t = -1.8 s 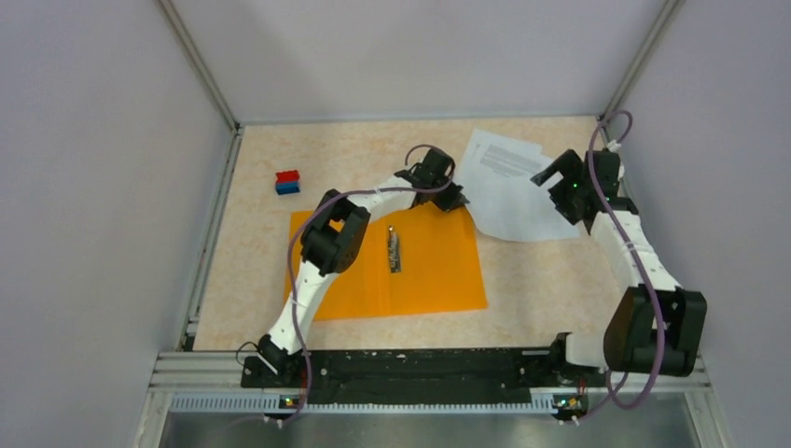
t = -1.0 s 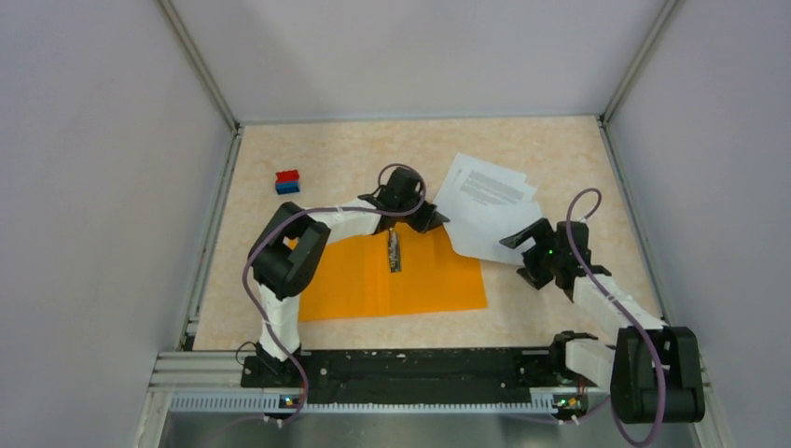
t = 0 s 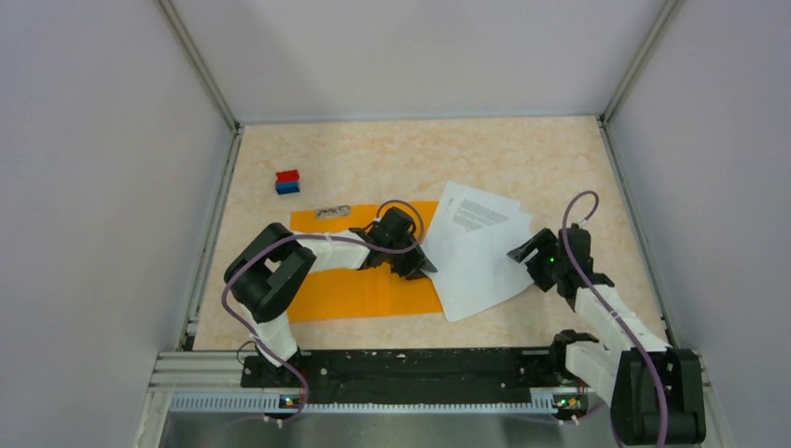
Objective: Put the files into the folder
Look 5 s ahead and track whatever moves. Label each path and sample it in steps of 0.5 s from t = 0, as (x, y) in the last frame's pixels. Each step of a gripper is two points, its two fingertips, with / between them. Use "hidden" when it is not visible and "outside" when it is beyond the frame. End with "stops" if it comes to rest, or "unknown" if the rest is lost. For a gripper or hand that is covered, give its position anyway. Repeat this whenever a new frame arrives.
robot's left gripper: (429, 274)/(435, 269) (415, 276)/(434, 269) (416, 224)/(441, 222) (415, 225)/(441, 225) (419, 228)/(444, 228) (426, 224)/(451, 224) (431, 223)/(456, 224) (437, 224)/(450, 225) (443, 226)/(443, 226) stops
robot's right gripper: (510, 253)/(525, 271) (510, 241)/(523, 251) (504, 219)/(527, 230) (509, 193)/(538, 206) (533, 220)/(561, 242) (504, 236)/(530, 258) (494, 212)/(519, 233) (490, 209)/(515, 228) (490, 209)/(515, 228) (503, 213)/(527, 234) (515, 238)/(539, 261)

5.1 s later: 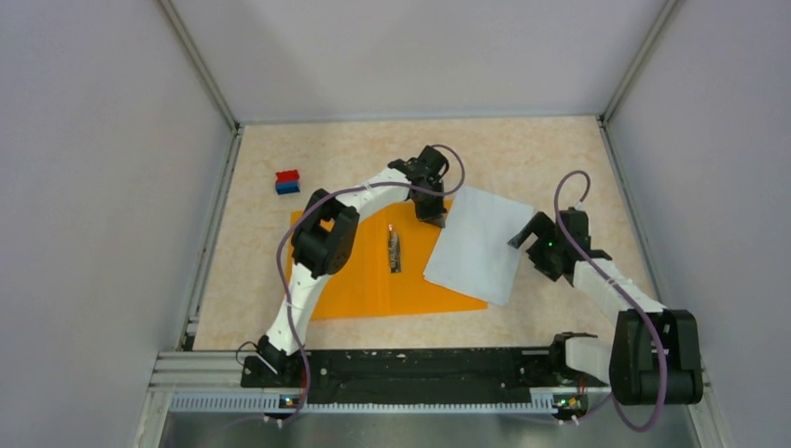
stack of white paper sheets: (478, 245) (477, 245) (471, 244) (474, 244) (469, 247) (455, 254) (457, 259) (458, 260) (455, 253) stops
robot's left gripper: (442, 226)/(442, 226) (428, 226)/(453, 223) (428, 229)/(455, 227) (437, 234)/(457, 229) (433, 238)/(444, 234) (423, 234)/(430, 232) stops
robot's right gripper: (510, 243)/(535, 265) (504, 232)/(526, 249) (496, 224)/(517, 236) (484, 222)/(505, 234) (473, 226)/(497, 239) (469, 239)/(489, 254) (488, 253)/(513, 272) (477, 264)/(499, 284) (469, 247)/(486, 268) (461, 242)/(476, 260) (470, 244)/(488, 264)

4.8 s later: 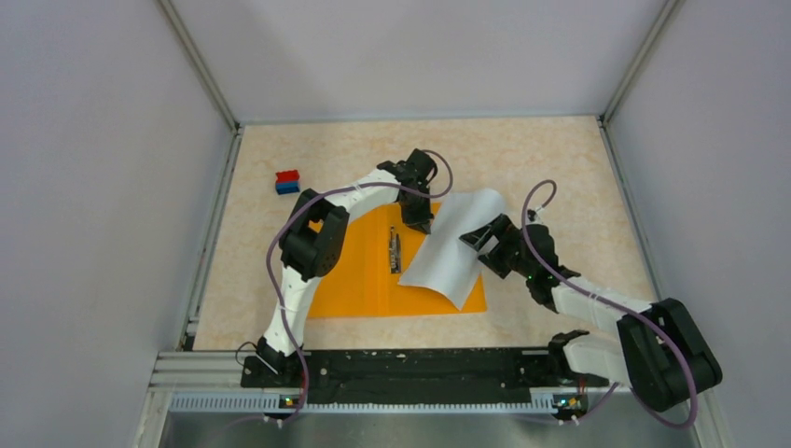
stack of white paper sheets: (452, 248) (463, 257) (470, 260) (470, 261) (467, 261) stops
robot's right gripper: (462, 236)/(479, 255) (483, 254)/(504, 276) (485, 259)/(509, 280) (491, 271)/(515, 294) (488, 277)/(511, 302) (471, 286)/(491, 312) (478, 276)/(495, 300) (477, 271)/(493, 293) (478, 271)/(492, 292) (480, 264)/(492, 282) (475, 269)/(486, 283)

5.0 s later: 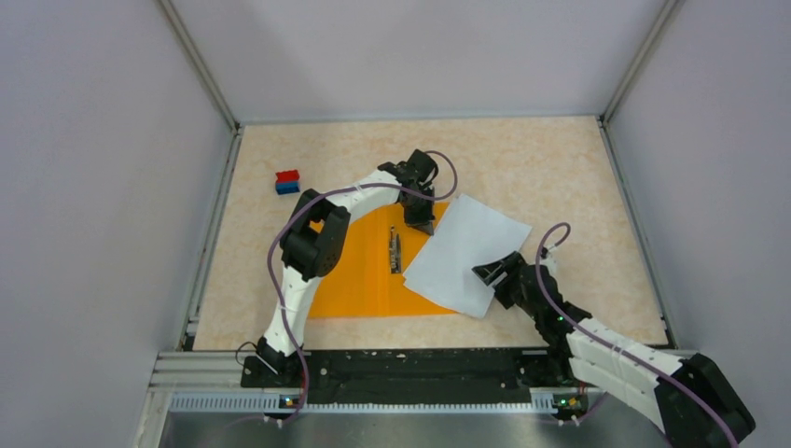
stack of white paper sheets: (466, 255) (458, 256) (449, 257) (442, 257) stops
robot's left gripper: (431, 235)/(431, 235) (432, 235)/(432, 235) (414, 230)/(424, 229) (372, 242)/(382, 240) (374, 248)/(375, 247) (380, 246)/(380, 246) (384, 246)/(384, 246) (386, 245)/(386, 245) (386, 245)/(386, 245) (386, 245)/(387, 245) (382, 255)/(390, 255)
robot's right gripper: (475, 268)/(486, 282) (476, 270)/(483, 276) (478, 253)/(479, 253) (463, 264)/(464, 264) (456, 261)/(456, 261) (448, 257)/(462, 263) (444, 253)/(467, 261) (444, 251)/(473, 259) (447, 251)/(477, 259) (455, 254)/(486, 262) (461, 267)/(492, 275)

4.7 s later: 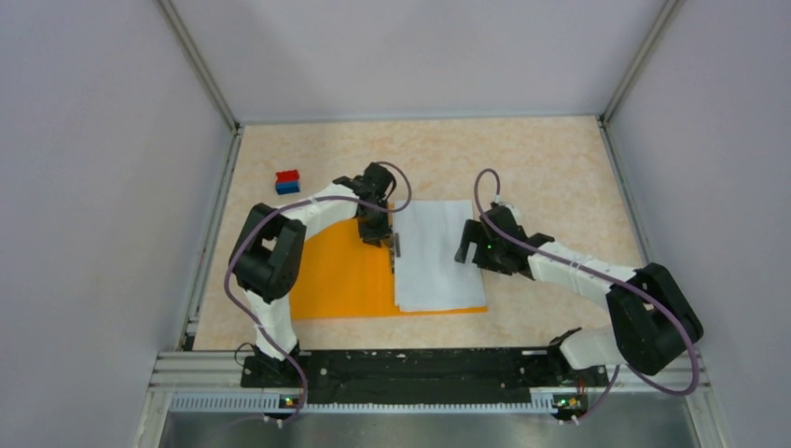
robot's left gripper: (381, 246)/(388, 244) (386, 275)/(396, 274) (394, 284)/(404, 283) (387, 285)/(403, 284) (384, 292)/(401, 291) (391, 292)/(408, 291) (395, 292)/(412, 290) (385, 290)/(404, 289) (370, 248)/(384, 245) (376, 249)/(376, 249) (379, 247)/(379, 247)
robot's right gripper: (457, 257)/(488, 265) (459, 273)/(489, 282) (450, 279)/(481, 287) (449, 279)/(480, 287) (449, 279)/(480, 287) (447, 281)/(478, 288) (446, 283)/(478, 289) (446, 277)/(478, 284) (457, 247)/(487, 258) (454, 229)/(483, 239) (447, 217)/(476, 227)

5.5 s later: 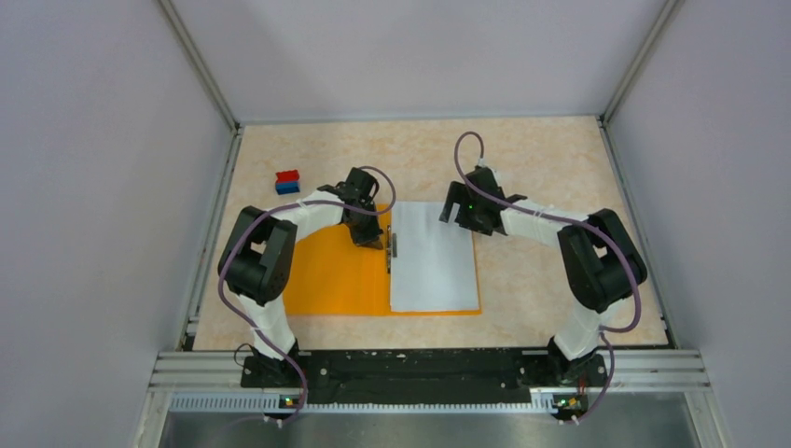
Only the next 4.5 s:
robot's left gripper: (381, 247)/(381, 247) (381, 247)/(381, 247) (382, 247)/(382, 247) (383, 246)/(383, 246) (391, 246)/(391, 246) (384, 247)/(386, 246) (397, 309)/(397, 309) stops
robot's right gripper: (441, 218)/(470, 226) (443, 219)/(473, 227) (450, 250)/(480, 257) (452, 268)/(483, 276) (460, 240)/(490, 250) (452, 199)/(473, 205) (442, 194)/(456, 195) (428, 194)/(442, 194) (424, 200)/(438, 199) (424, 201)/(438, 201)

